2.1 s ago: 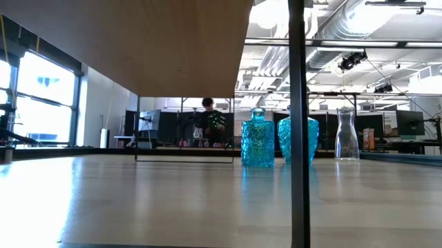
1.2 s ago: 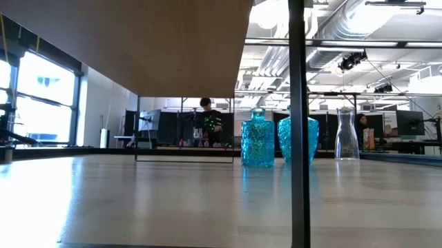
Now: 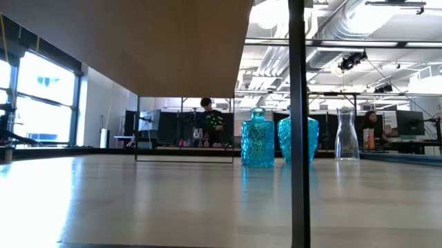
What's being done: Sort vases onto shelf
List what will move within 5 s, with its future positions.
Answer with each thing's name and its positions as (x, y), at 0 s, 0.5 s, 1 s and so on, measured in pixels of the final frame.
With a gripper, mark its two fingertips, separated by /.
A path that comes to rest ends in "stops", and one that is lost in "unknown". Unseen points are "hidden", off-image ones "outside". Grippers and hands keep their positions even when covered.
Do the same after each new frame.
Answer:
robot's left gripper: outside outside outside outside outside outside (111, 20)/(111, 20) (130, 37)/(130, 37) (153, 41)/(153, 41) (157, 41)/(157, 41) (164, 36)/(164, 36)

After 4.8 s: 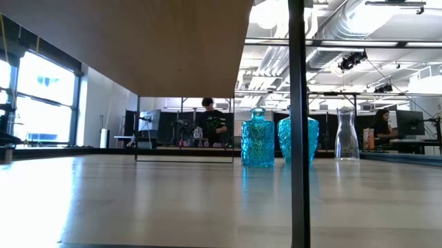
robot's left gripper: (164, 36)/(164, 36) (165, 32)/(165, 32) (167, 29)/(167, 29) (168, 26)/(168, 26) (170, 23)/(170, 23) (147, 15)/(147, 15) outside outside outside (145, 2)/(145, 2) (145, 14)/(145, 14)

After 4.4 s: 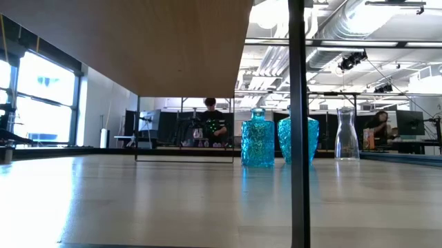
robot's left gripper: outside (144, 14)/(144, 14) (151, 2)/(151, 2) outside outside outside outside outside stops

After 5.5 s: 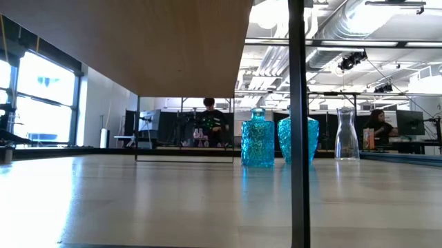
robot's left gripper: outside outside outside outside outside (107, 5)/(107, 5) (100, 2)/(100, 2) stops
robot's right gripper: outside outside outside outside (274, 36)/(274, 36) (282, 52)/(282, 52) (279, 49)/(279, 49) (294, 85)/(294, 85) (298, 72)/(298, 72) (283, 66)/(283, 66) (267, 85)/(267, 85)

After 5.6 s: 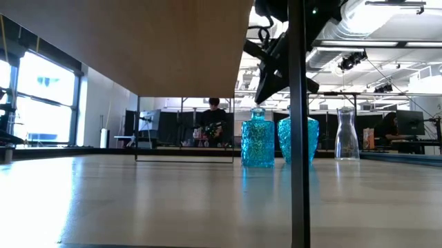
blue cylindrical glass vase: (258, 138) (258, 138) (266, 138) (280, 137) (291, 136) stops
robot's right gripper: (256, 102)/(256, 102) (247, 112)/(247, 112) (251, 116)/(251, 116) (262, 118)/(262, 118) (286, 107)/(286, 107) (290, 94)/(290, 94) (298, 36)/(298, 37) (304, 35)/(301, 54) (298, 77)/(292, 89) (298, 83)/(291, 95) (299, 95)/(292, 105)

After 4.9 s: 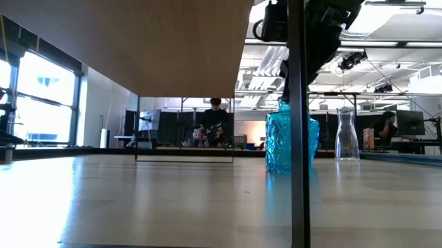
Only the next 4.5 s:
blue cylindrical glass vase: (287, 136) (298, 136) (292, 137) (289, 137) (306, 137) (316, 120) (340, 114) (334, 81) (329, 25) (294, 1)
robot's right gripper: (296, 93)/(289, 104) (303, 103)/(301, 106) (307, 109)/(305, 111) (299, 113)/(297, 114) (309, 109)/(309, 110) (318, 79)/(318, 79) (335, 69)/(335, 69) (343, 46)/(343, 46) outside outside

